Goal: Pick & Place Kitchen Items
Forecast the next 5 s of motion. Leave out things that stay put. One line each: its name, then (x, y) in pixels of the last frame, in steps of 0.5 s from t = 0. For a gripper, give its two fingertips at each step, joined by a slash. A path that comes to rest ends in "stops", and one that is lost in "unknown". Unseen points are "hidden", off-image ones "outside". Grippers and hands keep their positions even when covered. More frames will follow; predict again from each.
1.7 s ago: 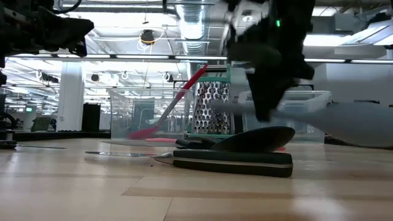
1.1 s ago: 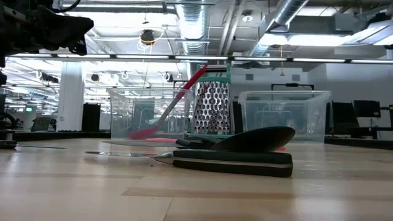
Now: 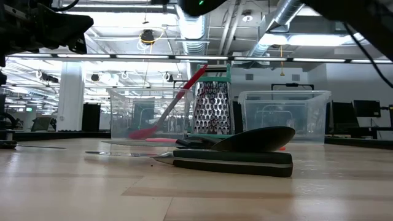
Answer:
clear plastic bin: hidden hidden hidden (2, 15) (4, 17) (5, 17) (5, 17) (6, 18) (6, 18) (6, 18) (7, 22)

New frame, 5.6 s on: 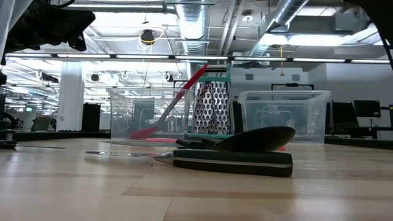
black serving spoon: (246, 140) (246, 140) (246, 140) (246, 140) (246, 140) (246, 140) (246, 140) (246, 140) (252, 140) (263, 141) (252, 115)
orange utensil: (239, 145) (239, 145) (239, 145) (239, 145) (239, 145) (239, 145) (239, 145) (239, 145) (242, 145) (248, 144) (251, 144)
robot's left gripper: (93, 16)/(92, 16) (93, 15)/(92, 15) (92, 15)/(92, 15) (96, 17)/(96, 17) (100, 22)/(100, 22) (100, 22)/(100, 22) (100, 21)/(100, 21) (100, 21)/(99, 21) stops
robot's right gripper: outside outside outside outside (132, 17)/(132, 18) (191, 75)/(201, 75) (188, 95)/(203, 92) (182, 129)/(199, 126) (174, 147)/(192, 144) (175, 145)/(180, 145) (160, 114)/(165, 114)

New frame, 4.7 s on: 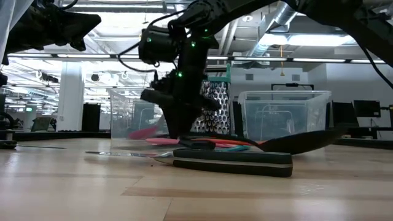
black serving spoon: (267, 141) (241, 87) (216, 24) (168, 4) hidden hidden hidden hidden hidden (5, 126) (9, 136)
clear plastic bin: (8, 28) (8, 28) (8, 28) (8, 28) (8, 28) (8, 28) (8, 28) (13, 39) (21, 57) (29, 76) (30, 80)
robot's left gripper: (99, 18)/(99, 18) (99, 18)/(99, 17) (98, 16)/(98, 16) (98, 13)/(97, 13) stops
robot's right gripper: (172, 139)/(177, 138) (149, 71)/(154, 73) outside outside outside outside outside outside outside outside outside

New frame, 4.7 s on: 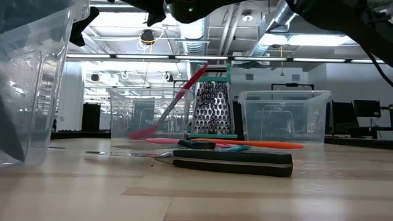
black serving spoon: (7, 129) (9, 140) (11, 151) stops
orange utensil: (251, 144) (251, 144) (251, 144) (251, 144) (251, 144) (250, 144) (250, 144) (243, 123) (250, 56) (264, 2) hidden
robot's right gripper: outside outside outside (200, 21)/(206, 27) (244, 87)/(252, 89) (248, 136)/(257, 134) (251, 159)/(258, 157) (251, 152)/(252, 152) (233, 52)/(234, 54) outside outside

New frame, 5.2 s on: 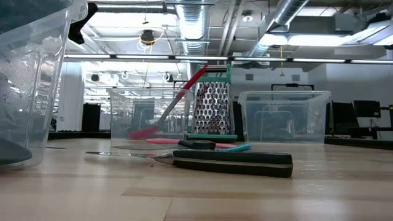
orange utensil: hidden hidden hidden hidden hidden hidden hidden (28, 7) (31, 10) (22, 69) (17, 111)
robot's right gripper: outside outside outside outside outside outside outside outside outside/(8, 3) outside/(15, 6) outside/(47, 1)

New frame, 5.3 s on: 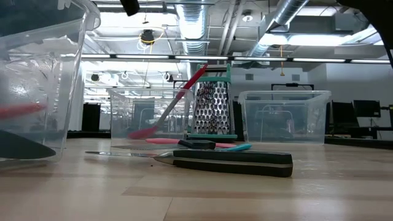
robot's left gripper: (95, 6)/(95, 5) (97, 9)/(97, 9) (103, 17)/(103, 17) (104, 20)/(104, 20) outside outside outside outside outside (9, 32)/outside outside
robot's right gripper: outside outside outside outside outside outside outside outside (325, 3)/(325, 3) (324, 5)/(324, 5) (324, 6)/(324, 6)

